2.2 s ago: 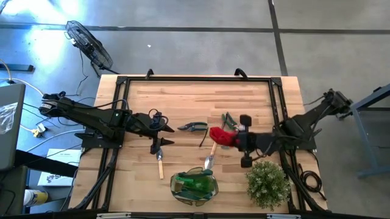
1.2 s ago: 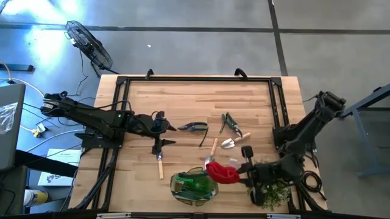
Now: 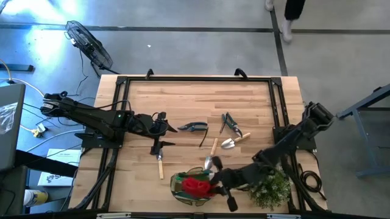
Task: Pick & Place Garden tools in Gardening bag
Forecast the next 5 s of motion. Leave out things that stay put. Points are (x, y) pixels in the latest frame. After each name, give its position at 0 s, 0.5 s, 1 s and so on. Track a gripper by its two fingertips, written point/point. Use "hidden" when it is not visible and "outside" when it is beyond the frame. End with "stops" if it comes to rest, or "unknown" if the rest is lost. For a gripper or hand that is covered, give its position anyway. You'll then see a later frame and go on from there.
red gardening gloves: (197, 187) (195, 187) (194, 184) (199, 188) (201, 184) (203, 181) (204, 184) (204, 184) (204, 184) (198, 183) (194, 170)
green gardening bag: (194, 187) (194, 187) (195, 188) (197, 189) (200, 185) (203, 182) (204, 185) (204, 185) (203, 184) (197, 184) (194, 175)
robot's right gripper: (202, 191)/(202, 190) (196, 189)/(196, 188) (196, 186)/(196, 185) (204, 190)/(203, 189) (204, 179)/(205, 178) (206, 185)/(206, 184) (208, 188)/(208, 186) (206, 191)/(205, 184) (205, 191)/(203, 182) (200, 191)/(197, 181) (194, 178)/(192, 168)

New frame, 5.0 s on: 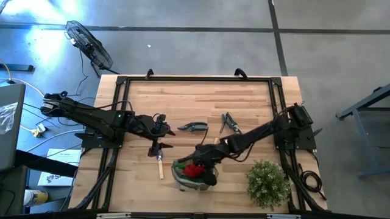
red gardening gloves: (194, 170) (196, 176) (194, 170) (193, 159) (194, 159) (194, 159) (195, 157) (195, 155) stops
green gardening bag: (194, 175) (196, 178) (194, 171) (194, 159) (194, 158) (194, 157) (194, 156) stops
robot's right gripper: (194, 178)/(192, 168) (195, 182)/(193, 173) (193, 175)/(191, 164) (193, 164)/(191, 154) (192, 166)/(191, 155) (192, 164)/(191, 154) (189, 158)/(190, 149) (186, 156)/(189, 148) (184, 157)/(187, 150) stops

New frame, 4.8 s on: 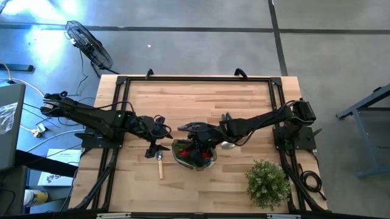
robot's right gripper: (185, 157)/(187, 151) (185, 156)/(186, 153) (185, 152)/(185, 149) (186, 147)/(187, 144) (188, 147)/(188, 146) (187, 144)/(187, 144) (201, 134)/(201, 134) (222, 124)/(222, 124) (226, 123)/(230, 119) (229, 118)/(234, 114) (228, 117)/(233, 113)

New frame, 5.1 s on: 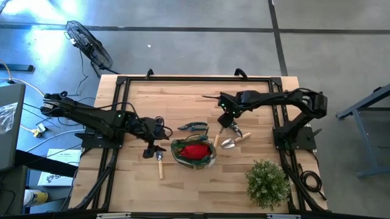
green-handled pruning shears: (231, 124) (231, 124) (231, 124) (231, 124) (231, 124) (231, 125) (232, 125) (232, 125) (231, 125) (231, 128) (229, 140)
robot's right gripper: (227, 118)/(231, 114) (228, 118)/(232, 114) (230, 119)/(234, 115) (229, 119)/(234, 115) (227, 121)/(232, 117) (228, 120)/(231, 118) (229, 119)/(230, 118) (228, 119)/(228, 119) (226, 117)/(227, 116) (226, 123)/(227, 122) (223, 135)/(223, 134)

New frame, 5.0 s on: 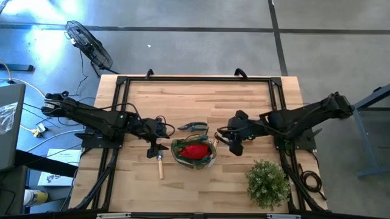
green-handled pruning shears: (229, 140) (225, 147) (220, 150) (219, 150) (221, 149) (223, 148) (224, 148) (220, 148) (215, 148) (213, 148) (210, 148)
robot's right gripper: (223, 135)/(223, 134) (219, 144)/(219, 142) (216, 148)/(216, 146) (216, 146)/(216, 145) (218, 149)/(218, 148) (222, 143)/(221, 142) (223, 142)/(223, 140) (219, 144)/(218, 142) (213, 143)/(213, 141) (211, 142)/(211, 140) (209, 140)/(209, 139)

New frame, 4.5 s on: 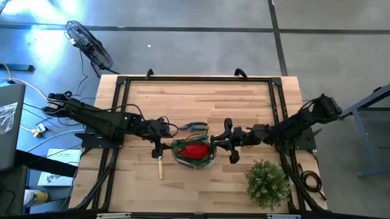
robot's left gripper: (173, 138)/(173, 148) (173, 138)/(173, 148) (173, 138)/(173, 148) (173, 137)/(173, 147) (173, 137)/(173, 147) (173, 137)/(173, 147) (173, 137)/(173, 147) (173, 137)/(173, 147) (172, 138)/(172, 148) (171, 138)/(171, 148) (165, 132)/(165, 143)
robot's right gripper: (211, 142)/(211, 140) (209, 140)/(209, 139) (206, 143)/(206, 142) (206, 144)/(206, 142) (207, 145)/(207, 144) (207, 146)/(207, 143) (207, 147)/(207, 142) (207, 150)/(207, 140) (210, 149)/(210, 140) (218, 143)/(218, 134) (217, 141)/(218, 132)

